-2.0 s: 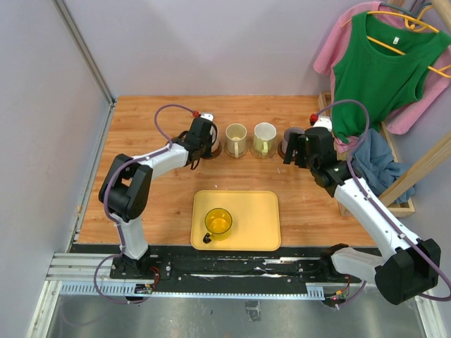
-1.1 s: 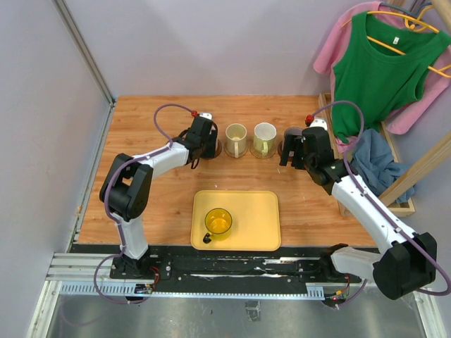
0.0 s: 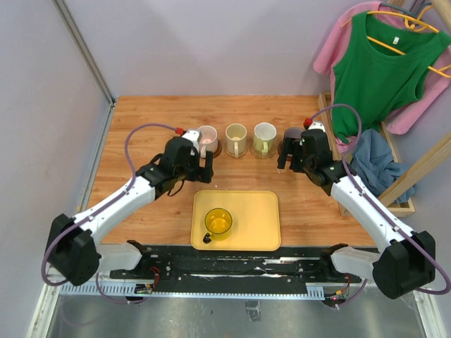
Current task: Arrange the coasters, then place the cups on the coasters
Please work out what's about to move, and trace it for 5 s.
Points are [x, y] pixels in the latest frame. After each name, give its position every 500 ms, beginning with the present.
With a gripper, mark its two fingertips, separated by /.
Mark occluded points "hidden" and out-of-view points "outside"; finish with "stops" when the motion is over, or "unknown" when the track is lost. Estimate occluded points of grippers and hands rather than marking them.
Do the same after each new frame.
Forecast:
yellow glass cup with black handle: [218, 224] [218, 224] [218, 224] [218, 224] [219, 222] [220, 220] [221, 219] [221, 216] [217, 207] [203, 181] [179, 156]
robot's left gripper: [189, 168]/[212, 172] [197, 196]/[218, 202] [201, 219]/[222, 228] [196, 232]/[218, 241] [196, 232]/[216, 240] [199, 231]/[216, 238] [203, 227]/[216, 234] [211, 228]/[214, 229] [207, 221]/[211, 222] [196, 196]/[200, 197] [175, 167]/[179, 167]
robot's right gripper: [279, 159]/[303, 162] [278, 160]/[302, 163] [278, 164]/[302, 167] [277, 167]/[302, 170] [277, 169]/[301, 173] [276, 171]/[300, 174] [275, 172]/[299, 176] [275, 172]/[299, 176] [275, 173]/[299, 176] [277, 172]/[301, 176] [283, 170]/[308, 173]

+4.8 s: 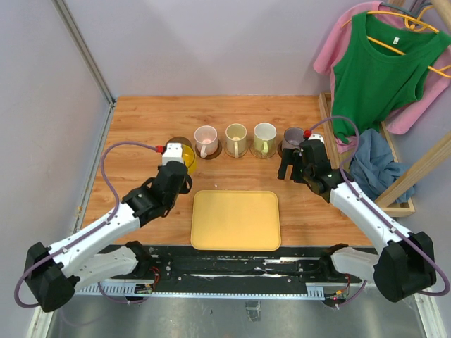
yellow glass cup with black handle: [184, 161] [170, 146] [174, 140] stops
robot's left gripper: [180, 174]/[184, 174] [170, 161]/[173, 161] [174, 144]/[177, 143] [174, 149]/[177, 149] [174, 152]/[177, 152] [174, 153]/[177, 152] [168, 156]/[180, 155] [166, 157]/[178, 155] [163, 155]/[176, 154] [149, 147]/[174, 142] [138, 155]/[163, 147]
robot's right gripper: [280, 171]/[304, 174] [288, 167]/[313, 171] [291, 163]/[316, 167] [290, 164]/[315, 168] [289, 165]/[314, 169] [288, 165]/[313, 169] [287, 166]/[312, 170] [287, 166]/[311, 170] [287, 165]/[312, 170] [301, 160]/[327, 167] [335, 155]/[364, 168]

